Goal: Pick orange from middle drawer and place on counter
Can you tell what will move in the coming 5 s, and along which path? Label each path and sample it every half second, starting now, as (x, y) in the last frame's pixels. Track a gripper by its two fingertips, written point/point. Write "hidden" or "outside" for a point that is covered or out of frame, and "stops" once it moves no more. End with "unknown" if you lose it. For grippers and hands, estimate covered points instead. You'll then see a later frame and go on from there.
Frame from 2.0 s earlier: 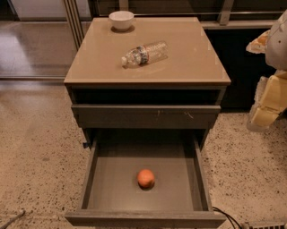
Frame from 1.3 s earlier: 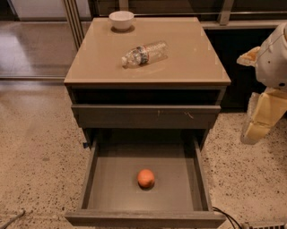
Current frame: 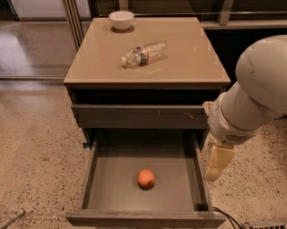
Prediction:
robot gripper with yellow fingers: (209, 179)/(204, 105) (203, 184)/(200, 113) (200, 186)/(197, 115) (194, 186)/(187, 120) (187, 187)/(177, 127) (183, 192)/(175, 134) (178, 191)/(174, 137) (178, 192)/(173, 138) (175, 192)/(170, 140) (169, 193)/(165, 142) (163, 195)/(157, 145)

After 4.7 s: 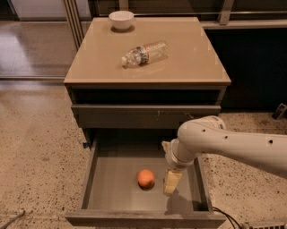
robot gripper with yellow fingers: (167, 194)/(163, 143) (160, 195)/(155, 146) (155, 198)/(150, 151) (152, 201)/(147, 154) (152, 202)/(146, 155) (147, 204)/(141, 159) (146, 203)/(140, 159) (147, 201)/(141, 159) (147, 203)/(141, 161) (147, 204)/(141, 162) (146, 200)/(142, 167)

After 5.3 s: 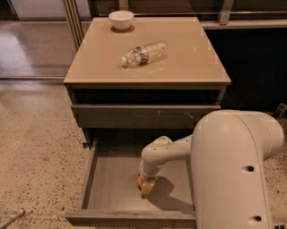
orange: (146, 180) (147, 180) (147, 180) (147, 178) (147, 170) (147, 160) (145, 148) (145, 143) (148, 130) (153, 113) (154, 96)
robot gripper with yellow fingers: (144, 195)/(143, 171) (144, 195)/(143, 171) (145, 194)/(143, 170) (144, 192)/(143, 168) (144, 185)/(142, 159) (143, 175)/(140, 148) (141, 162)/(138, 136) (141, 158)/(138, 131) (143, 145)/(141, 118) (146, 129)/(145, 101) (147, 112)/(146, 84)

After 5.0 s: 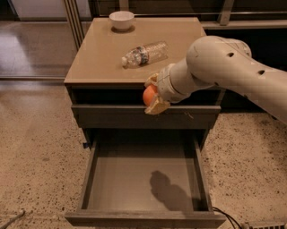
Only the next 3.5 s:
orange: (154, 96) (154, 77) (153, 59) (148, 50) (147, 54) (150, 59) (154, 63) (154, 63)
robot gripper with yellow fingers: (147, 112)/(146, 84) (147, 95)/(144, 65) (147, 77)/(143, 46) (143, 68)/(137, 40) (142, 70)/(138, 44) (143, 76)/(142, 49) (147, 79)/(146, 52) (147, 79)/(146, 52)

